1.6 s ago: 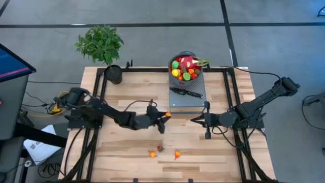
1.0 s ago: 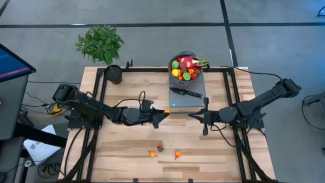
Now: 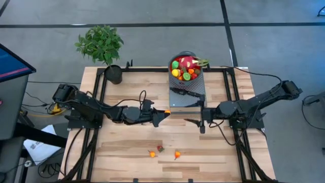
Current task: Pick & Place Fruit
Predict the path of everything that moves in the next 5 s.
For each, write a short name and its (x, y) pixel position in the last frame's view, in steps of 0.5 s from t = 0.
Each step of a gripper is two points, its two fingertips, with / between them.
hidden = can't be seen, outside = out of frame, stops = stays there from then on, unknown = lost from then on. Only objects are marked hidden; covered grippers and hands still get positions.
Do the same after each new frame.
small orange pepper: (167, 112) (167, 112) (167, 113) (167, 114) (167, 114) (169, 116) (173, 108) (183, 88) (188, 73) (188, 70) (186, 68)
robot's left gripper: (168, 112)/(170, 114) (168, 112)/(170, 114) (169, 112)/(170, 114) (169, 112)/(170, 114) (169, 113)/(170, 114) (169, 113)/(171, 116) (171, 102)/(171, 108) (161, 89)/(161, 98) (161, 89)/(161, 99) (159, 84)/(161, 93) (156, 78)/(158, 86)
robot's right gripper: (184, 118)/(184, 107) (172, 120)/(173, 108) (164, 123)/(165, 112) (163, 122)/(164, 112) (164, 118)/(164, 114) (164, 120)/(164, 116) (168, 112)/(169, 108) (181, 86)/(182, 83) (185, 71)/(187, 67) (186, 70)/(188, 66) (182, 70)/(184, 67)

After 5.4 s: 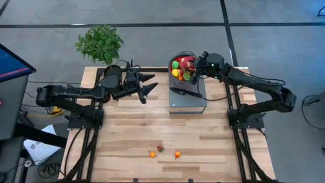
robot's left gripper: (155, 75)/(158, 83) (155, 75)/(158, 82) (155, 75)/(158, 82) (156, 78)/(158, 84) (158, 96)/(159, 104) (161, 111)/(162, 119) (164, 128)/(165, 136) (164, 135)/(165, 144) (165, 134)/(166, 142) (162, 137)/(163, 145) (164, 140)/(165, 148)
robot's right gripper: (184, 68)/(187, 62) (189, 66)/(193, 59) (192, 70)/(194, 67) (189, 83)/(189, 82) (188, 99)/(188, 99) (190, 111)/(190, 111) (193, 120)/(193, 120) (196, 121)/(196, 121) (197, 122)/(197, 122) (204, 118)/(204, 118) (210, 114)/(210, 114)

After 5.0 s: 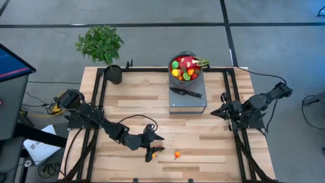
orange pepper with stem: (152, 154) (152, 154) hidden hidden (145, 158) stops
robot's left gripper: (164, 140)/(165, 148) (170, 146)/(170, 155) (164, 144)/(165, 152) (159, 144)/(160, 151) (160, 145)/(161, 153) (161, 146)/(161, 153) (161, 146)/(161, 153) (160, 145)/(161, 153) (160, 144)/(161, 151) (160, 147)/(161, 151) (161, 147)/(161, 151)

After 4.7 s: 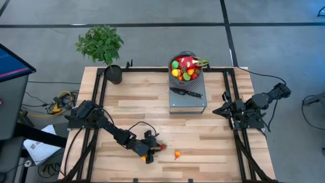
red strawberry: (163, 147) (163, 146) (164, 146) (164, 145) (164, 145) (164, 145) (164, 145) (164, 145) (165, 143) (166, 140) (170, 122)
robot's left gripper: (160, 147)/(161, 151) (161, 147)/(161, 151) (162, 145)/(163, 149) (162, 144)/(163, 152) (162, 142)/(164, 150) (163, 142)/(164, 150) (167, 143)/(167, 151) (167, 144)/(167, 150) (167, 144)/(167, 149) (170, 138)/(170, 143) (174, 121)/(175, 126)

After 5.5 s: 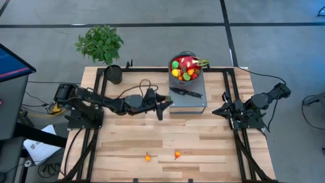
red strawberry: (168, 99) (165, 78) (174, 69) (174, 64) (174, 62) (174, 61) (175, 61) (178, 61) stops
robot's left gripper: (171, 98)/(173, 102) (168, 77)/(171, 81) (176, 66)/(179, 70) (176, 61)/(179, 65) (176, 60)/(179, 63) (177, 59)/(179, 63) (177, 59)/(180, 62) (180, 59)/(183, 63) (180, 59)/(184, 64) (176, 53)/(179, 59) (168, 60)/(171, 64)
robot's right gripper: (212, 113)/(212, 113) (211, 107)/(211, 107) (211, 107)/(211, 107) (211, 107)/(211, 107) (211, 106)/(211, 106) stops

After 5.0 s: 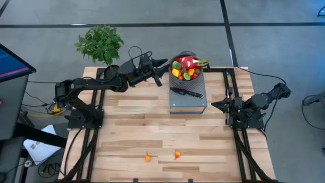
robot's left gripper: (168, 60)/(171, 64) (171, 67)/(173, 71) (175, 79)/(176, 83) (166, 96)/(166, 98) (156, 114)/(155, 114) (156, 113)/(156, 113) (156, 113)/(156, 113) (154, 119)/(154, 120) stops

